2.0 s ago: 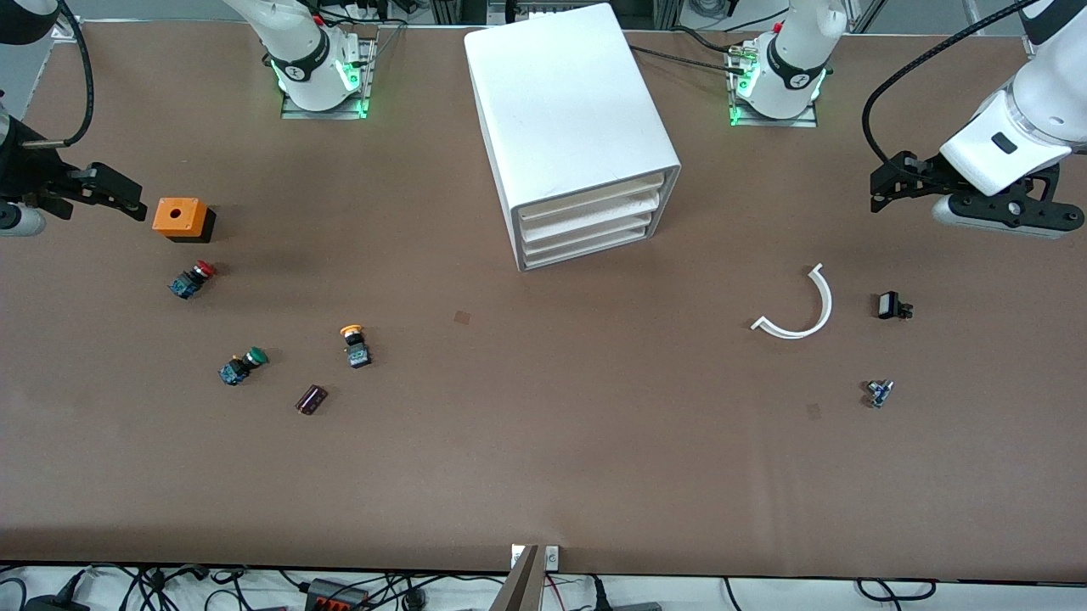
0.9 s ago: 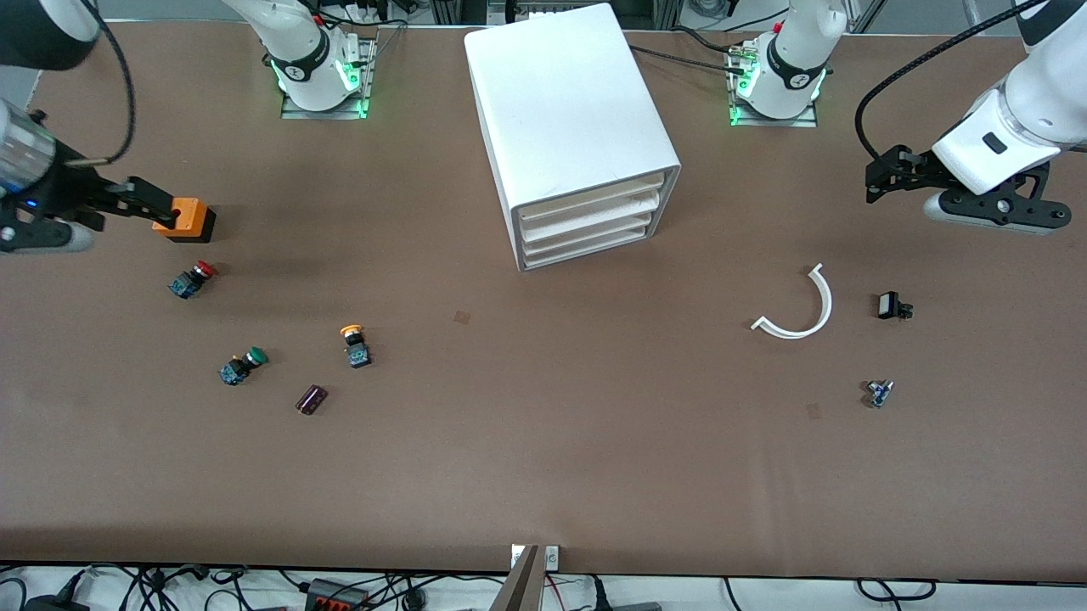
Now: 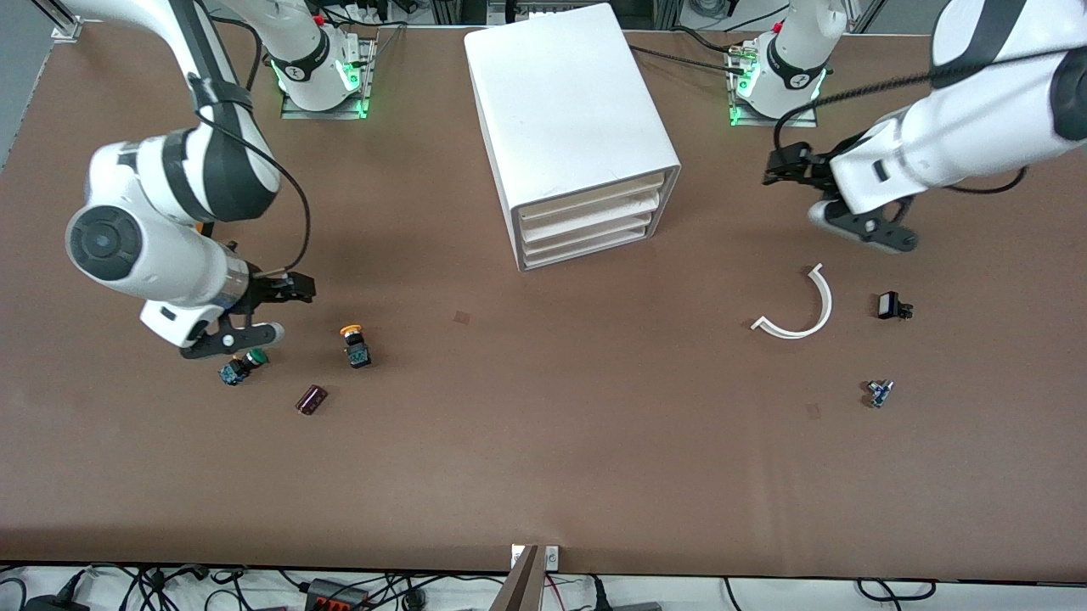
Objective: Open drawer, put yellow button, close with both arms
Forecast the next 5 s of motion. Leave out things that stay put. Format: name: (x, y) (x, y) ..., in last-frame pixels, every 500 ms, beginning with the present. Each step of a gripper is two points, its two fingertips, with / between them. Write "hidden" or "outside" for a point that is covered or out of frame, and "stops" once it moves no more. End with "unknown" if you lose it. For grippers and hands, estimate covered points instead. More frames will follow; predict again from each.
yellow push button: (355, 346) (355, 346) (355, 346) (355, 346) (355, 346) (354, 347) (350, 356) (344, 359) (357, 341) (418, 303) (494, 259)
white drawer: (589, 194) (589, 194) (589, 194) (589, 194) (589, 194) (590, 195) (594, 206) (600, 220) (608, 233) stops
robot's left gripper: (767, 179)/(818, 199) (668, 167)/(703, 197) (646, 199)/(664, 232) (626, 202)/(633, 227) (624, 183)/(626, 204) (622, 182)/(621, 186) (628, 193)/(628, 196) (643, 235)/(643, 238) (654, 259)/(654, 264) (668, 258)/(674, 277) (707, 258)/(739, 269)
robot's right gripper: (250, 308)/(304, 297) (289, 331)/(338, 319) (321, 340)/(366, 327) (325, 345)/(369, 332) (328, 352)/(372, 339) (330, 354)/(372, 342) (342, 354)/(363, 348) (330, 368)/(351, 361) (339, 358)/(363, 349) (403, 323)/(428, 313) (478, 278)/(503, 270)

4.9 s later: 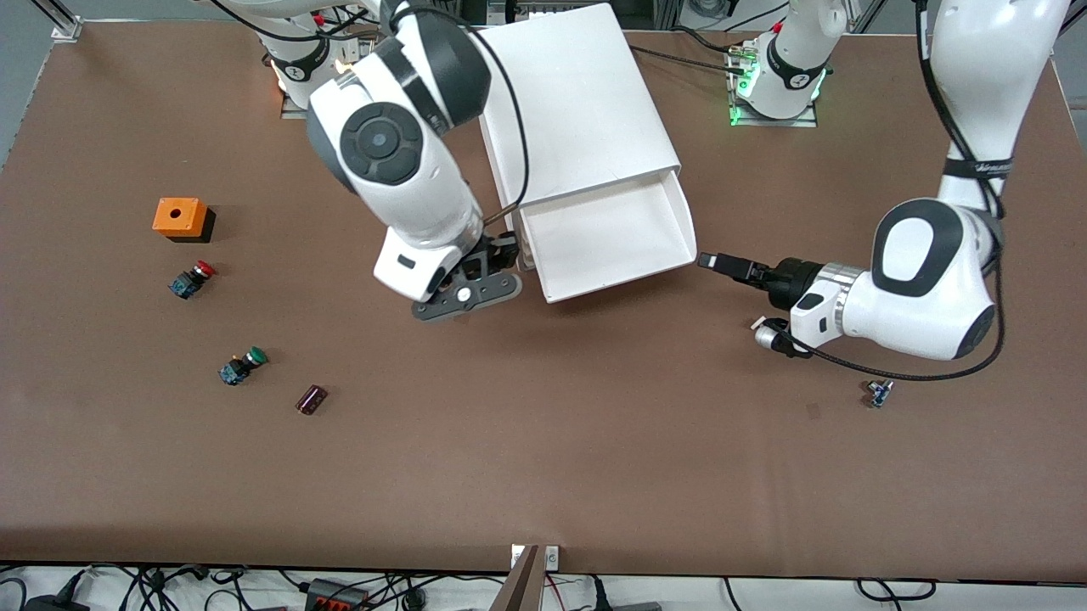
yellow push button: (486, 263) (563, 223) (596, 232) (597, 228) (598, 223) hidden hidden (598, 222) (598, 222) (598, 222) hidden
robot's left gripper: (701, 259)/(730, 271) (776, 268)/(830, 278) (801, 283)/(864, 293) (790, 275)/(852, 277) (775, 273)/(834, 274) (774, 268)/(833, 269) (774, 268)/(832, 269) (757, 279)/(815, 275) (661, 288)/(715, 284) (610, 305)/(660, 296) (591, 287)/(641, 278)
robot's right gripper: (470, 283)/(496, 276) (542, 242)/(567, 236) (582, 237)/(606, 231) (584, 240)/(608, 234) (575, 235)/(598, 229) (587, 227)/(610, 221) (569, 238)/(615, 229) (443, 269)/(504, 269) (217, 325)/(280, 324) (111, 315)/(174, 320) (44, 275)/(113, 280)

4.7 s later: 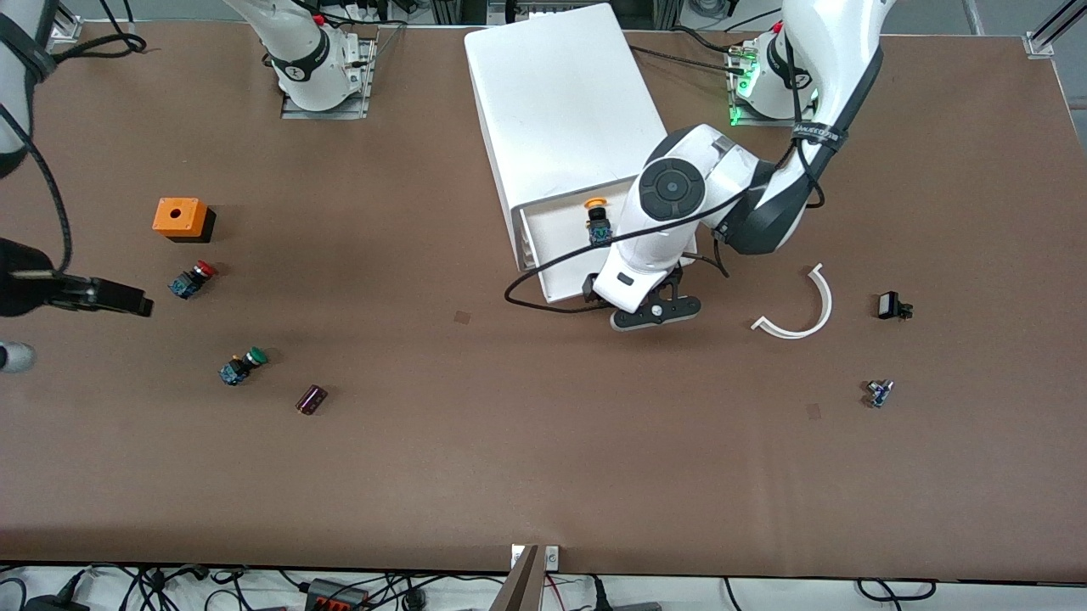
white drawer: (608, 234) (600, 218) (592, 204) (590, 194) stops
robot's left gripper: (600, 300)/(649, 290) (585, 273)/(635, 265) (570, 244)/(619, 237) (560, 227)/(608, 220) (568, 227)/(617, 220) (643, 257)/(696, 249) (747, 273)/(809, 274) (860, 255)/(925, 266) (889, 228)/(961, 240) stops
robot's right gripper: (80, 302)/(146, 307) (38, 261)/(109, 267) (57, 248)/(126, 251) (71, 233)/(138, 236) (78, 236)/(144, 239) (80, 238)/(145, 241) (79, 239)/(145, 242) (81, 240)/(147, 243) (92, 241)/(158, 242) stops

